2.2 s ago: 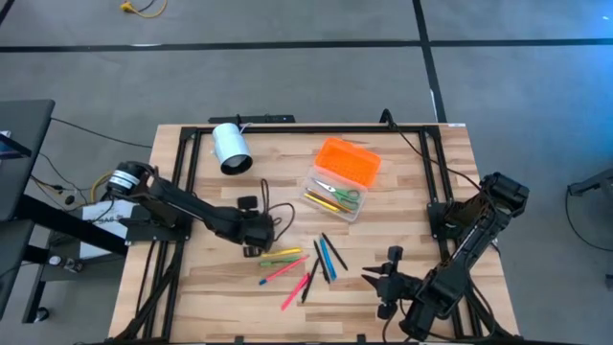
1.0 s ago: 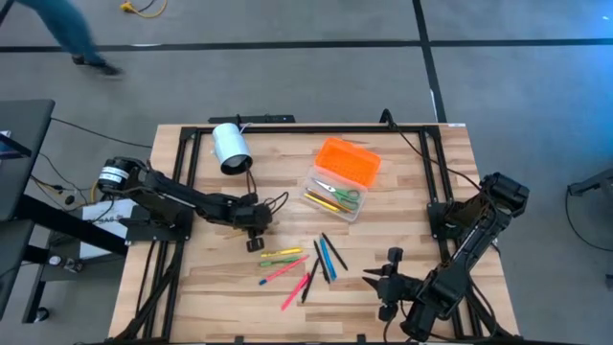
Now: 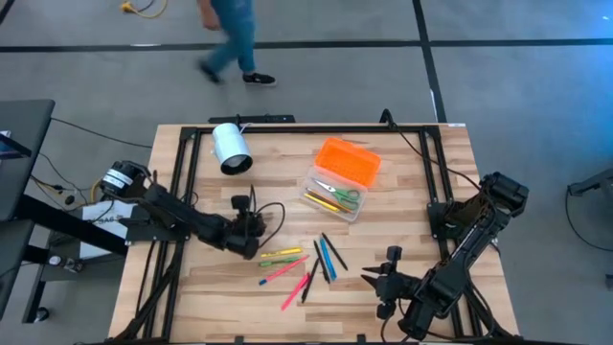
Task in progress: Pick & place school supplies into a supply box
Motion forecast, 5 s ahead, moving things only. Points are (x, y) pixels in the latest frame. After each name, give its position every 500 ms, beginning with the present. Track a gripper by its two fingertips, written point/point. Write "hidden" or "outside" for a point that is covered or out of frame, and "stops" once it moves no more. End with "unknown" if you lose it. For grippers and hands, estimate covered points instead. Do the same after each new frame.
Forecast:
brownish-yellow pencil: (253, 245) (267, 244) (278, 232) (295, 211) (309, 204) (322, 197) (327, 190) stops
robot's left gripper: (261, 214)/(261, 214) (274, 214)/(274, 214) (292, 207)/(292, 207) (309, 203)/(309, 203) (335, 200)/(335, 200) (348, 192)/(348, 192) (346, 189)/(346, 190) (345, 187)/(345, 194) (343, 210)/(341, 217) (309, 243)/(307, 250) (279, 253)/(280, 258)
robot's right gripper: (361, 275)/(362, 269) (361, 274)/(362, 269) (361, 274)/(362, 269) (361, 274)/(362, 268) (361, 273)/(362, 268) (362, 274)/(363, 268) (362, 274)/(363, 269) (362, 274)/(363, 268) (357, 269)/(358, 263) (349, 275)/(349, 270) (336, 262)/(337, 257)

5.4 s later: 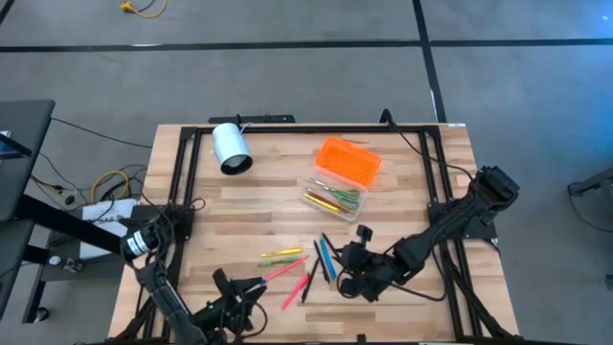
robot's left gripper: (263, 277)/(266, 283) (269, 271)/(274, 278) (288, 259)/(289, 263) (319, 237)/(318, 243) (355, 310)/(349, 318) outside (309, 341)/outside (307, 304)/(301, 310) (285, 252)/(283, 258) (265, 230)/(265, 237) (256, 229)/(256, 236)

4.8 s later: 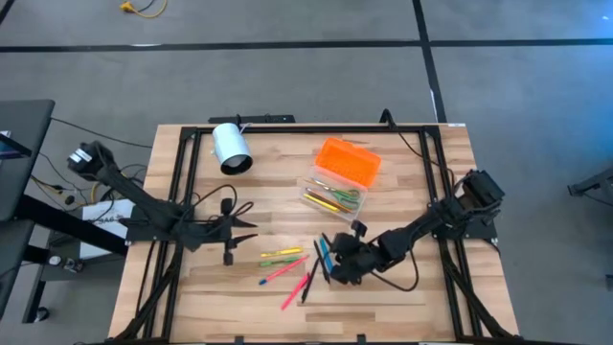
black pen: (334, 251) (334, 251) (337, 250) (338, 249) (340, 249) (345, 249) (352, 250) (371, 249) (380, 247) (370, 228) (350, 207)
robot's right gripper: (329, 249)/(331, 245) (333, 251)/(334, 247) (334, 250)/(336, 246) (340, 251)/(342, 247) (348, 255)/(350, 252) (353, 256)/(353, 256) (360, 256)/(360, 256) (377, 251)/(377, 251) (387, 249)/(387, 249) (375, 232)/(375, 231) (350, 200)/(350, 200)

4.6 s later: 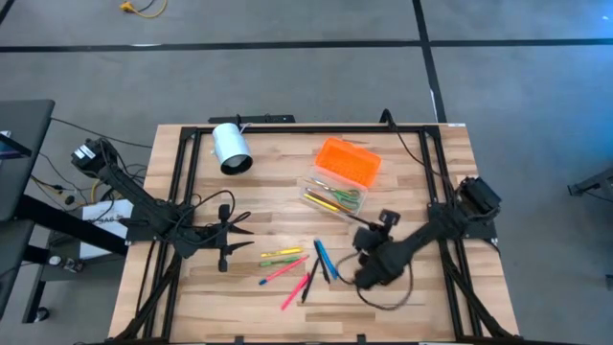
black pen: (367, 223) (346, 202) (336, 187) (341, 183) stops
robot's left gripper: (254, 235)/(254, 242) (255, 235)/(254, 242) (255, 235)/(254, 242) (255, 235)/(255, 242) (255, 243)/(254, 250) (271, 251)/(270, 258) (281, 250)/(280, 256) (284, 248)/(283, 255) (287, 249)/(286, 255) (285, 246)/(285, 252) (284, 245)/(284, 251)
robot's right gripper: (371, 225)/(371, 225) (346, 196)/(346, 196) (336, 189)/(337, 187) (332, 191)/(335, 184) (320, 216)/(322, 209) (323, 238)/(324, 231) (326, 250)/(328, 242) (332, 256)/(334, 249) (333, 259)/(336, 252) (334, 261)/(336, 253) (340, 266)/(343, 259)

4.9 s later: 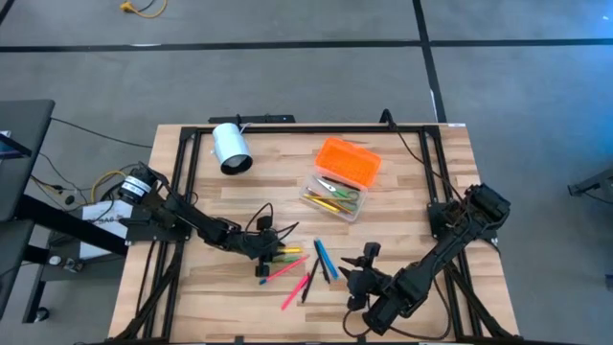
yellow pen: (282, 251) (281, 246) (285, 240) (293, 231) (307, 219) (321, 202) (330, 194) (337, 189) stops
robot's left gripper: (284, 245)/(284, 251) (281, 244)/(281, 246) (283, 236)/(283, 237) (297, 228)/(297, 229) (312, 218)/(312, 219) (321, 199)/(321, 200) (332, 196)/(332, 197) (338, 185)/(338, 193) (341, 197)/(339, 211) (304, 231)/(298, 245) (270, 239)/(267, 254)
robot's right gripper: (339, 266)/(341, 259) (344, 275)/(346, 267) (353, 288)/(355, 280) (356, 292)/(358, 284) (359, 296)/(361, 287) (359, 296)/(361, 287) (357, 289)/(359, 281) (360, 290)/(362, 282) (349, 279)/(352, 271) (332, 267)/(335, 260) (324, 258)/(327, 252)

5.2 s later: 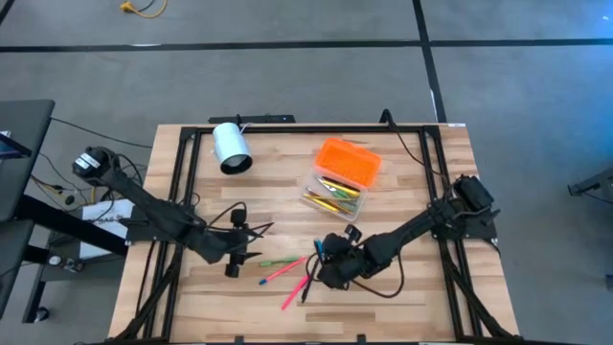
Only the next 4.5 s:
blue pen: (327, 259) (328, 259) (331, 259) (339, 258) (347, 255) (346, 240) (344, 225) (343, 201) (340, 189) (339, 188)
robot's right gripper: (322, 256)/(326, 249) (325, 259)/(328, 253) (331, 257)/(334, 252) (341, 258)/(342, 256) (348, 255)/(349, 253) (349, 249)/(350, 248) (343, 228)/(343, 227) (341, 195)/(342, 194) (333, 189)/(334, 187) (331, 189)/(335, 183)

